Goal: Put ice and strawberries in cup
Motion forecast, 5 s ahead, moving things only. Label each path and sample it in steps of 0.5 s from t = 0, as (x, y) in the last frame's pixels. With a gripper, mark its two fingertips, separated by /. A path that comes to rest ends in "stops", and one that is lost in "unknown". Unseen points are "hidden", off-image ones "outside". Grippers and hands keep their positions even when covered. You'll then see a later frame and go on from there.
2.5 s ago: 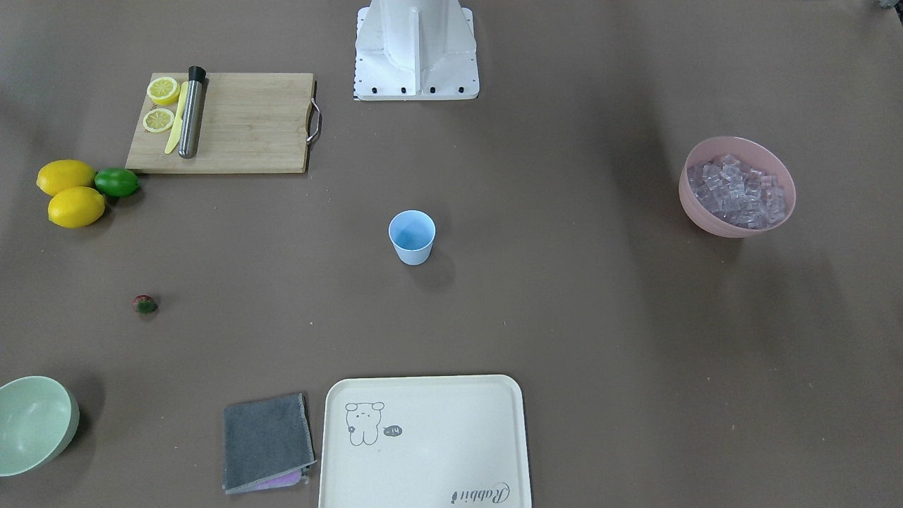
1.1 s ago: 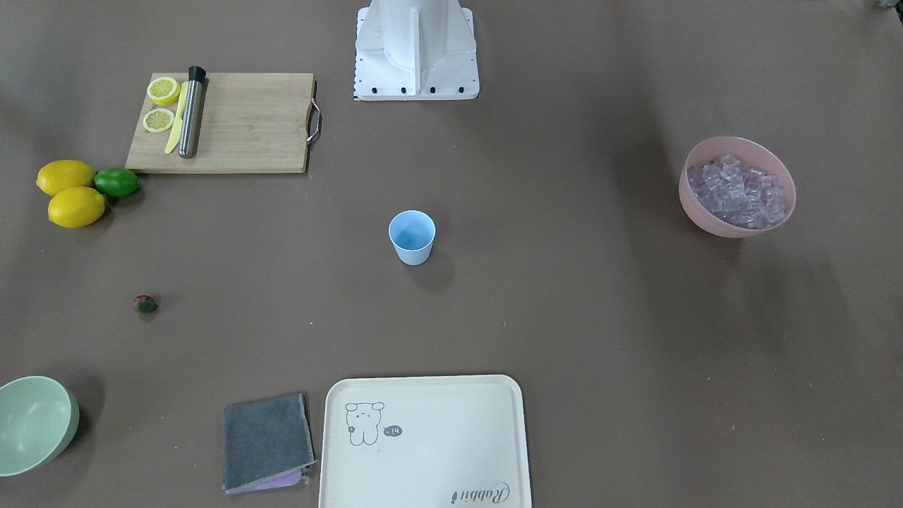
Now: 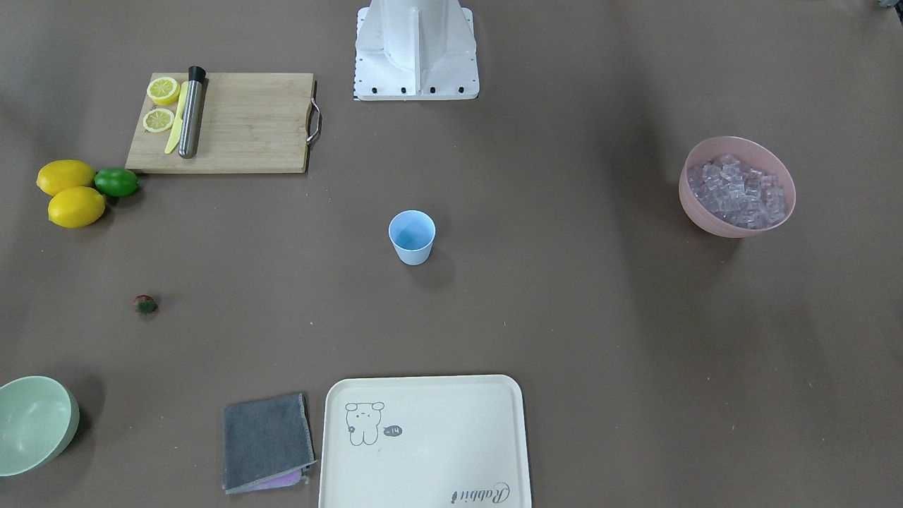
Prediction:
robot's left gripper: outside outside outside/(860, 171) (840, 199)/(786, 187) (784, 196)/(733, 183) (777, 191)/(727, 178) (777, 193)/(727, 181) (771, 194)/(722, 181) (772, 194)/(724, 182) (772, 197)/(724, 184) (762, 198)/(727, 189)

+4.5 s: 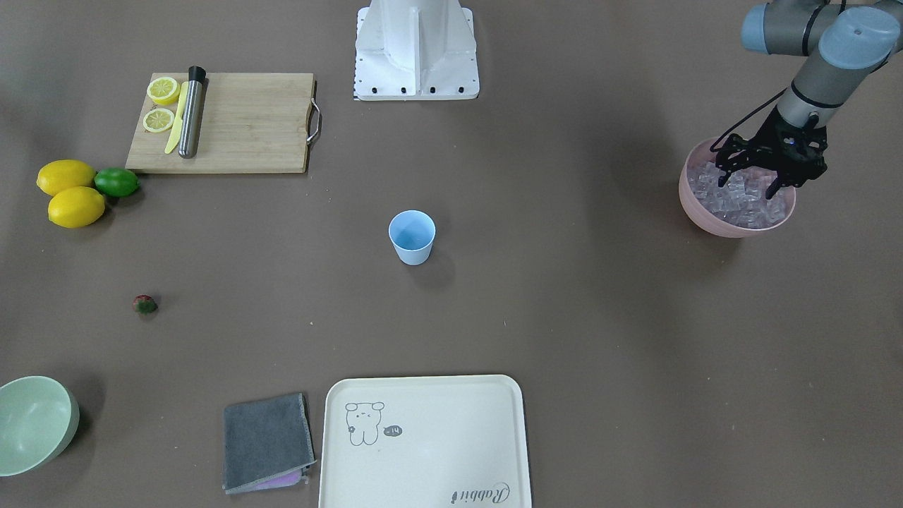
clear ice cube: (744, 190) (744, 190) (744, 190) (746, 186) (748, 181) (746, 180) (741, 180) (668, 187) (568, 197) (468, 206) (429, 209)
robot's left gripper: (772, 197)/(724, 184) (762, 198)/(727, 189) (753, 197)/(732, 192) (749, 194)/(734, 190) (750, 188)/(735, 183) (759, 185)/(744, 179) (742, 186)/(728, 179) (664, 203)/(650, 196) (544, 214)/(529, 211) (458, 206)/(441, 205) (424, 215)/(408, 215)

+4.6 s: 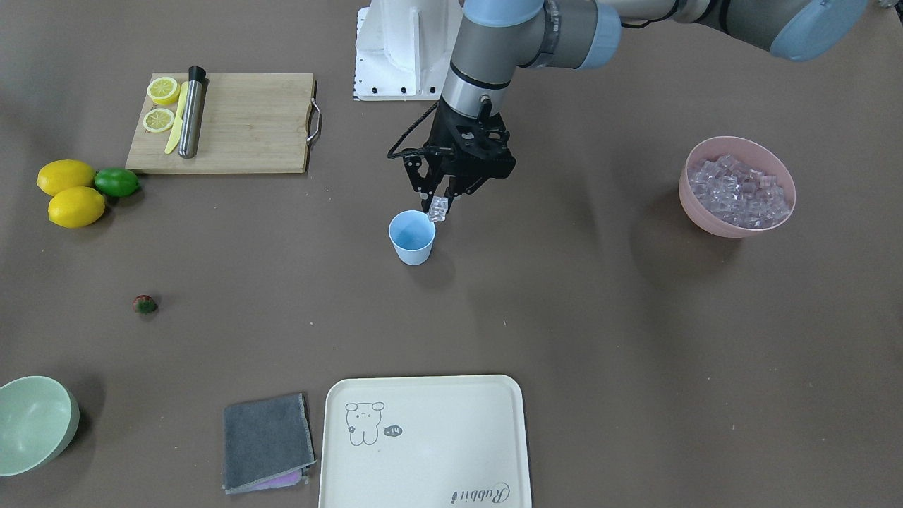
clear ice cube: (439, 209) (426, 210) (414, 212) (416, 228) (418, 241) stops
robot's left gripper: (444, 210)/(427, 209) (422, 215)/(406, 214) (420, 212)/(404, 212) (428, 211)/(398, 210) (460, 204)/(408, 200) (533, 197)/(481, 188) (675, 194)/(618, 180) (798, 194)/(737, 178) (804, 198)/(749, 183) (776, 198)/(727, 183) (748, 196)/(702, 182)

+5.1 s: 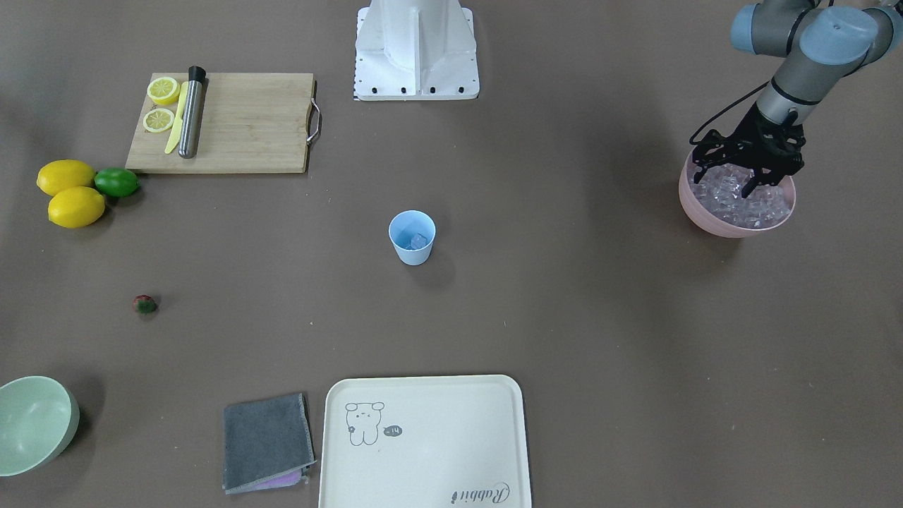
clear ice cube: (718, 185) (719, 183) (719, 181) (721, 179) (715, 178) (645, 187) (575, 196) (504, 212) (433, 231) (415, 236) (410, 238)
robot's left gripper: (746, 196)/(700, 182) (752, 191)/(710, 179) (740, 189)/(714, 182) (730, 180)/(719, 177) (736, 178)/(724, 174) (719, 187)/(708, 183) (609, 193)/(599, 189) (476, 202)/(464, 201) (424, 230)/(412, 230) (421, 238)/(408, 238) (422, 231)/(406, 230)

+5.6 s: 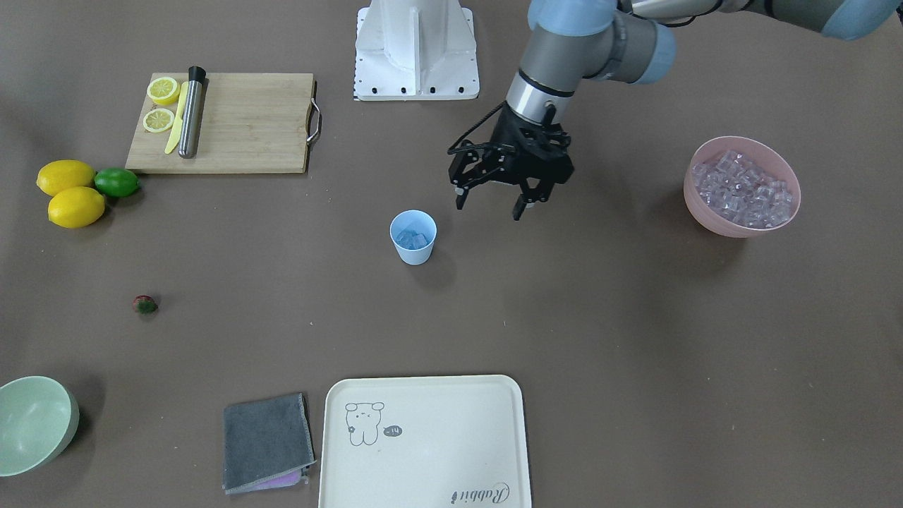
strawberry: (145, 303) (145, 303) (145, 303) (145, 303) (145, 303) (145, 303) (150, 302) (158, 300) (193, 289) (279, 258) (366, 227)
robot's left gripper: (513, 217)/(461, 207) (713, 220)/(655, 203) outside/(867, 182) outside outside outside outside outside outside outside outside
robot's right gripper: outside outside (71, 282)/(9, 282) (120, 316)/(59, 317) (160, 322)/(105, 322) (162, 314)/(111, 313) (165, 311)/(123, 310) (166, 308)/(146, 307) (194, 301)/(174, 301) (296, 273)/(275, 274) (393, 232)/(373, 233)

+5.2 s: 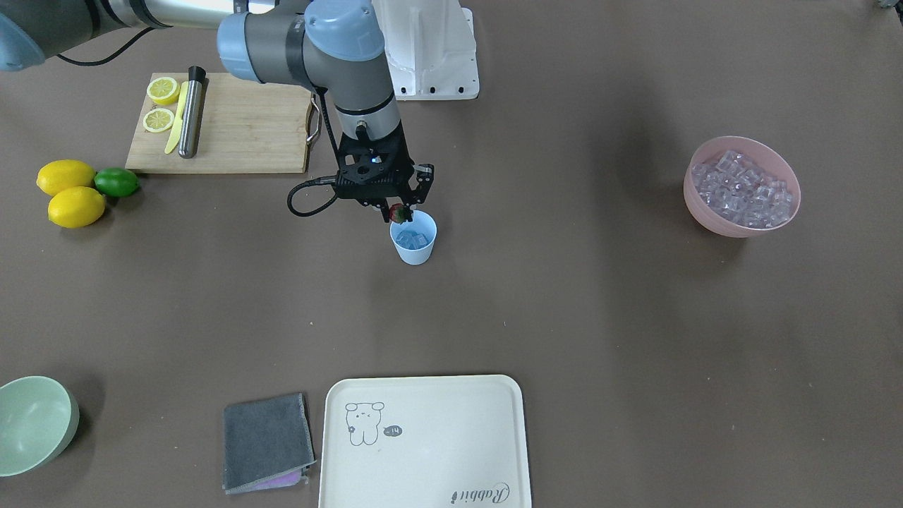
strawberry: (399, 214) (410, 224) (420, 233) stops
robot's right gripper: (409, 221)/(390, 222) (426, 219)/(407, 220) (442, 219)/(393, 219) (427, 226)/(373, 226) (324, 231)/(269, 231) (117, 257)/(50, 264) outside outside outside outside outside

